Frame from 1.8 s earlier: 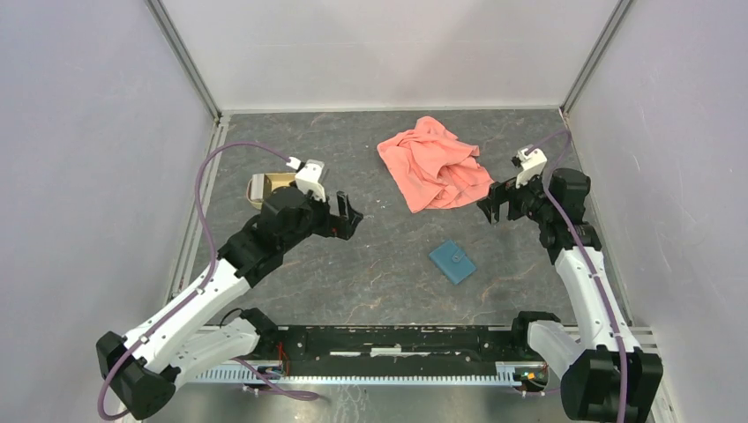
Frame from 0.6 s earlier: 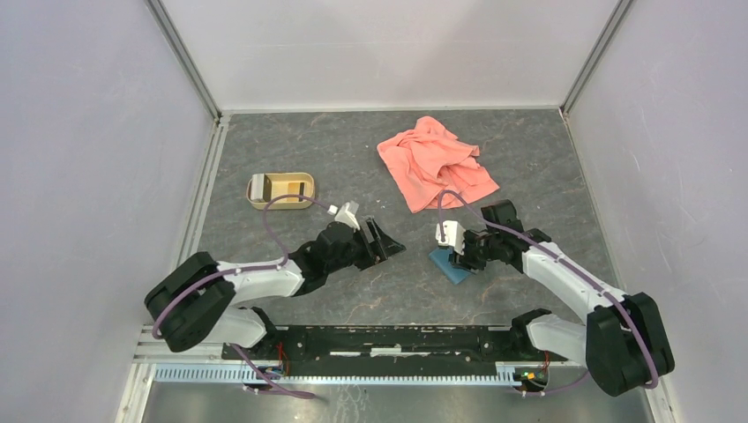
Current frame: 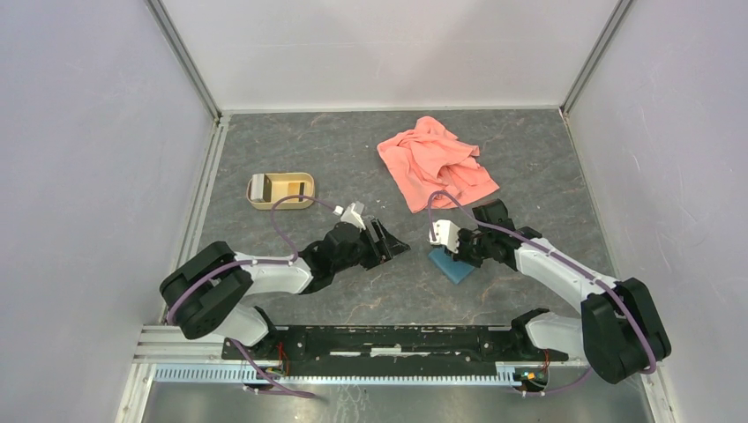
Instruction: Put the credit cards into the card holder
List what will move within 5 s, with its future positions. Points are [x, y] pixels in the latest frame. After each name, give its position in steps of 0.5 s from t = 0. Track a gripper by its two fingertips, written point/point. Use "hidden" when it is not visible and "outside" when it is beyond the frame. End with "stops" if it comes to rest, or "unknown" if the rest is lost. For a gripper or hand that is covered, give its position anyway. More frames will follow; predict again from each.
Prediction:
robot's left gripper: [393, 254]/[408, 247] [401, 262]/[416, 254] [412, 253]/[427, 248] [407, 258]/[422, 252] [409, 255]/[421, 253] [425, 249]/[432, 248] [450, 232]/[457, 231] [455, 227]/[463, 225] [426, 221]/[436, 218] [417, 247]/[427, 244] [421, 250]/[430, 246]
robot's right gripper: [454, 256]/[454, 255] [452, 251]/[452, 251] [446, 235]/[446, 235] [462, 221]/[462, 221] [476, 214]/[502, 200] [438, 253]/[440, 235] [445, 247]/[445, 240] [448, 246]/[449, 243] [461, 244]/[463, 242] [454, 248]/[455, 245] [451, 249]/[453, 246]

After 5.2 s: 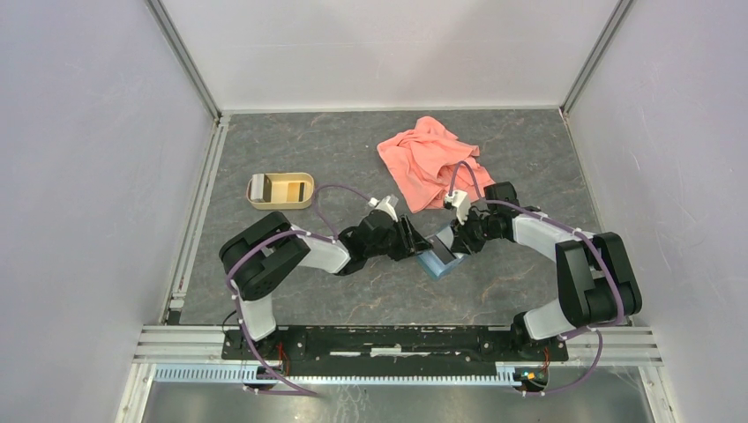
robot's left gripper: [423, 249]/[432, 246] [432, 241]/[437, 239] [440, 238]/[446, 235] [442, 238]/[449, 235] [440, 237]/[450, 234] [434, 227]/[441, 227] [443, 229]/[452, 228] [445, 232]/[454, 231] [428, 229]/[438, 228] [400, 265]/[413, 261] [410, 256]/[418, 251]
robot's right gripper: [451, 249]/[453, 246] [448, 254]/[454, 242] [443, 258]/[449, 238] [456, 243]/[465, 233] [461, 230]/[461, 230] [456, 239]/[456, 239] [458, 241]/[465, 239] [458, 224]/[462, 217] [454, 244]/[455, 243] stops

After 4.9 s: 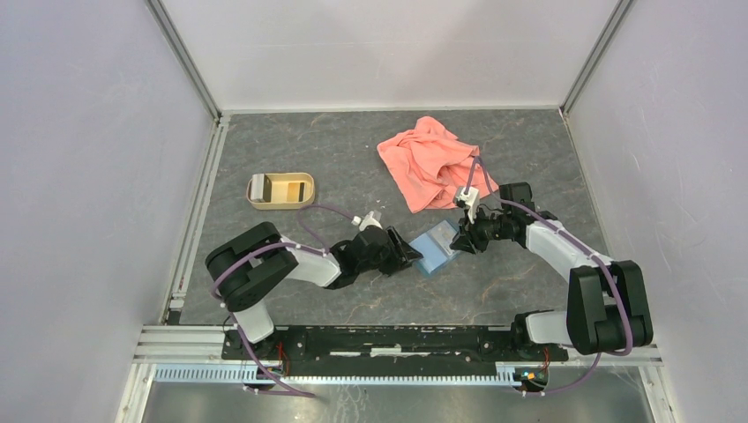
robot's left gripper: [411, 261]/[421, 255] [398, 233]/[406, 228] [325, 172]/[356, 172] [252, 168]/[283, 167] [239, 179]/[267, 180] [246, 188]/[268, 190] [245, 188]/[264, 190] [248, 188]/[262, 189] [250, 188]/[260, 189] [252, 187]/[259, 188] [259, 187]/[259, 187]
robot's right gripper: [451, 245]/[453, 240] [453, 242]/[457, 233] [448, 231]/[453, 197] [447, 246]/[452, 215] [447, 247]/[452, 218] [446, 248]/[452, 220] stops

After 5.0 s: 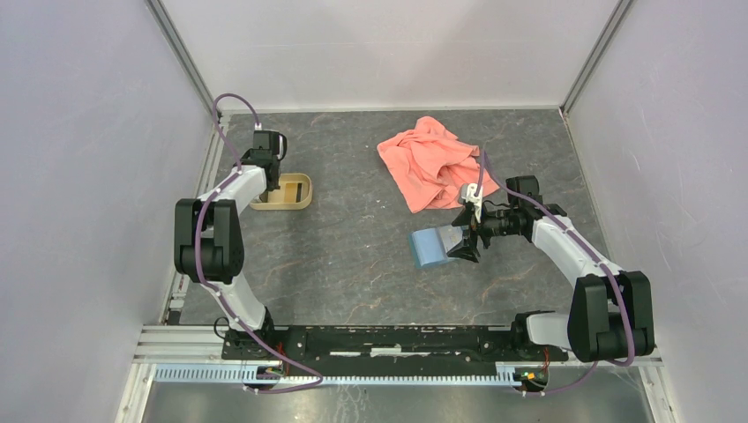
black credit card: [264, 189] [286, 180] [314, 168] [385, 200] [416, 213] [432, 223] [434, 224] [440, 230] [452, 234] [457, 232] [453, 237]
robot's left gripper: [260, 186]/[260, 186] [266, 184]/[266, 184] [300, 163]/[300, 163] [383, 198]/[383, 198] [410, 216]/[410, 216] [425, 223]/[425, 223] [417, 223]/[419, 222] [358, 191]/[380, 201] [383, 231]/[403, 236] [405, 243]/[423, 246] [408, 245]/[424, 246]
robot's right gripper: [448, 252]/[452, 224] [448, 253]/[452, 225] [447, 253]/[452, 225] [437, 245]/[442, 223] [436, 229]/[439, 214] [435, 224]/[437, 219] [437, 222]/[437, 222] [444, 231]/[444, 231] [458, 232]/[458, 232] [462, 230]/[462, 230] [458, 235]/[458, 235]

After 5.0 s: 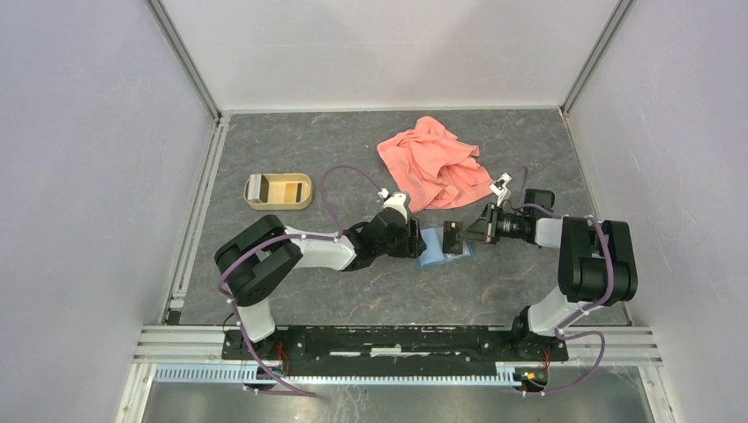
robot's right gripper: [457, 235]/[457, 235] [457, 236]/[457, 236] [461, 235]/[461, 235] [459, 240]/[459, 240] [460, 245]/[460, 245] [456, 245]/[456, 245] [451, 245]/[451, 245] [443, 246]/[445, 247] [445, 243]/[453, 242] [443, 249]/[453, 238] [444, 257]/[454, 237]

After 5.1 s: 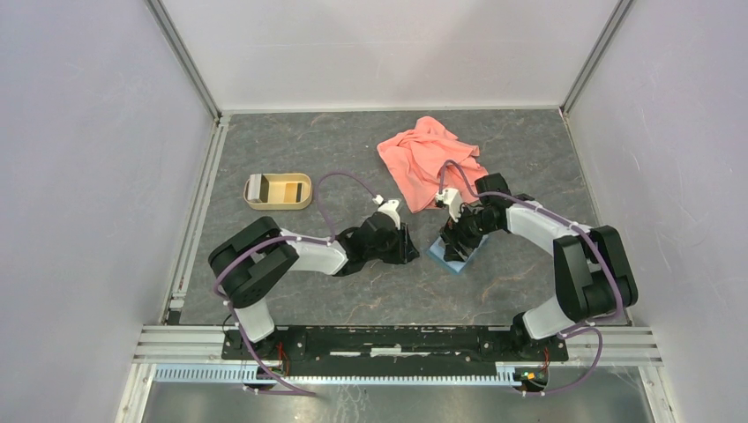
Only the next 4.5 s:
robot's left gripper: [411, 253]/[418, 254] [413, 253]/[420, 254] [417, 261]/[423, 261] [427, 273]/[432, 272] [437, 274]/[442, 274] [435, 271]/[440, 270] [421, 248]/[425, 247] [403, 224]/[410, 225] [381, 231]/[403, 232] [416, 256]/[425, 255]
robot's right gripper: [445, 258]/[455, 237] [442, 265]/[449, 246] [441, 262]/[449, 239] [460, 233]/[462, 231] [463, 240]/[463, 240] [454, 249]/[454, 249] [452, 244]/[453, 241] [456, 240]/[457, 236] [459, 254]/[460, 251] [457, 255]/[458, 253]

